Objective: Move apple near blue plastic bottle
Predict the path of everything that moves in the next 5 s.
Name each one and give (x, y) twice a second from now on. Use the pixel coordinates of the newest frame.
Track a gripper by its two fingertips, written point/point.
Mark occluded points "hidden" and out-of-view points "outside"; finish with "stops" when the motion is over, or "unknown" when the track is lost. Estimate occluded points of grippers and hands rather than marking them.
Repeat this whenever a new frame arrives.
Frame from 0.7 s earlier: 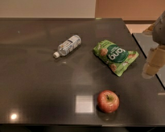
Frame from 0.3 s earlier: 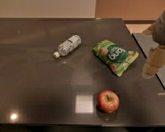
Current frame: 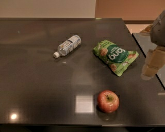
red apple: (108, 102) (108, 102) (108, 102) (108, 102) (108, 102) (108, 102) (106, 98) (102, 91) (94, 78) (86, 65) (81, 56)
robot gripper: (139, 34)/(144, 79) (127, 47)/(140, 93) (118, 58)/(137, 105) (110, 67)/(133, 116) (102, 76)/(127, 128) (100, 83)/(118, 123) (99, 85)/(111, 115) (96, 80)/(104, 103) (89, 68)/(94, 89) (82, 56)/(85, 74) (79, 48)/(79, 64)

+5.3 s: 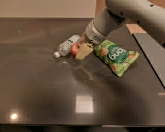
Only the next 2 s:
robot gripper: (77, 44)/(76, 59) (76, 44)/(75, 58) (75, 44)/(74, 57) (75, 44)/(74, 57) (75, 43)/(73, 56)

